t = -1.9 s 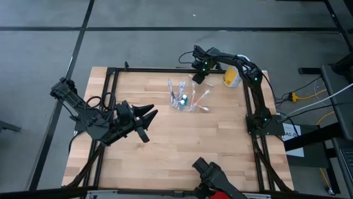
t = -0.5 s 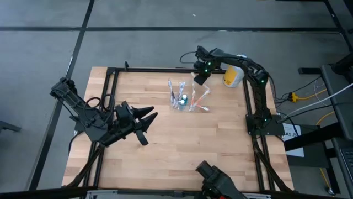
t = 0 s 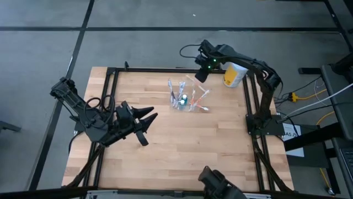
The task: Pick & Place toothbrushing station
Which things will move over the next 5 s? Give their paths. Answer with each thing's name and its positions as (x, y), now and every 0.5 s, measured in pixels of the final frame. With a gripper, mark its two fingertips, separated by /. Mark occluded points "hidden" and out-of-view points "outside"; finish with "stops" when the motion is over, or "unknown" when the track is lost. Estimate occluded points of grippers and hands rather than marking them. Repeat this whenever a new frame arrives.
orange and white toothbrush: (196, 83) (196, 84) (196, 84) (196, 84) (196, 84) (197, 82) (199, 74) (198, 82) (197, 94) (195, 100) (191, 101)
robot's left gripper: (154, 108)/(157, 113) (154, 109)/(157, 114) (154, 109)/(157, 114) (154, 108)/(157, 113) (154, 109)/(157, 114) (154, 109)/(157, 114) (152, 107)/(156, 112) (156, 111)/(159, 115) (175, 90)/(177, 96) (186, 90)/(185, 97) (186, 88)/(186, 94)
robot's right gripper: (200, 76)/(200, 76) (197, 80)/(198, 79) (196, 83)/(198, 80) (200, 87)/(202, 85) (201, 89)/(203, 87) (201, 89)/(202, 89) (201, 79)/(202, 79) (202, 87)/(202, 87) (201, 105)/(201, 104) (197, 109)/(197, 108) (194, 110)/(194, 110)

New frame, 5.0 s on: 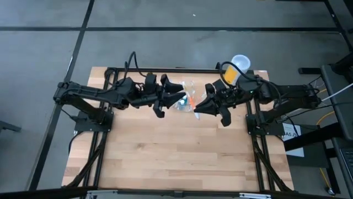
orange and white toothbrush: (191, 101) (190, 102) (186, 102) (186, 102) (185, 103) (184, 101) (182, 94) (187, 92) (190, 94) (192, 96) (194, 98)
robot's left gripper: (186, 88)/(186, 94) (186, 89)/(185, 95) (185, 89)/(184, 95) (185, 92)/(184, 95) (184, 92)/(184, 93) (184, 93)/(184, 94) (182, 87)/(182, 88) (192, 89)/(192, 89) (197, 93)/(197, 94) (197, 92)/(197, 92) (199, 96)/(199, 96)
robot's right gripper: (194, 110)/(194, 110) (192, 110)/(192, 110) (189, 110)/(189, 110) (187, 112)/(187, 112) (187, 111)/(187, 110) (188, 109)/(186, 103) (201, 116)/(200, 110) (211, 123)/(209, 117) (218, 128)/(216, 122) stops

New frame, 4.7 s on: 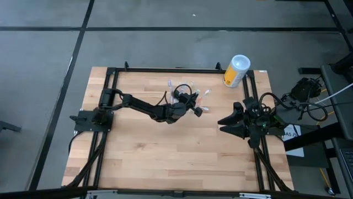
robot's left gripper: (197, 93)/(198, 93) (198, 96)/(199, 96) (199, 94)/(202, 97) (197, 87)/(202, 92) (189, 130)/(189, 130) (198, 115)/(199, 116) (198, 110)/(198, 110) (199, 108)/(199, 108) (199, 110)/(199, 110) (200, 109)/(200, 109) (200, 105)/(200, 105)

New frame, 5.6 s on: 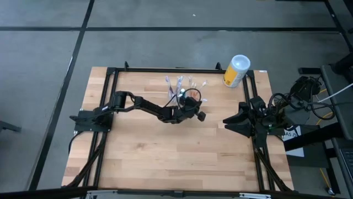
robot's left gripper: (202, 101)/(202, 101) (216, 122)/(216, 122) (184, 84)/(184, 84) (158, 93)/(158, 93) (151, 100)/(151, 100) (150, 98)/(150, 98) (139, 101)/(139, 101) (139, 104)/(139, 104) (140, 106)/(140, 106) (139, 106)/(139, 106) (137, 101)/(137, 101)
robot's right gripper: (225, 127)/(223, 122) (226, 129)/(224, 124) (247, 111)/(244, 104) (236, 117)/(235, 110) (226, 123)/(224, 117) (233, 124)/(232, 120) (227, 125)/(226, 120) (226, 125)/(225, 122) (226, 122)/(226, 118) (223, 120)/(223, 117) (225, 125)/(224, 122)

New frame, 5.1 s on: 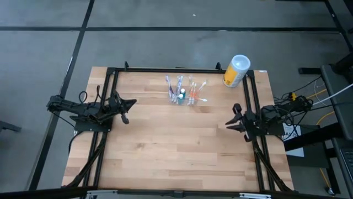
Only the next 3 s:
robot's right gripper: (226, 127)/(225, 124) (228, 135)/(226, 132) (223, 122)/(222, 119) stops

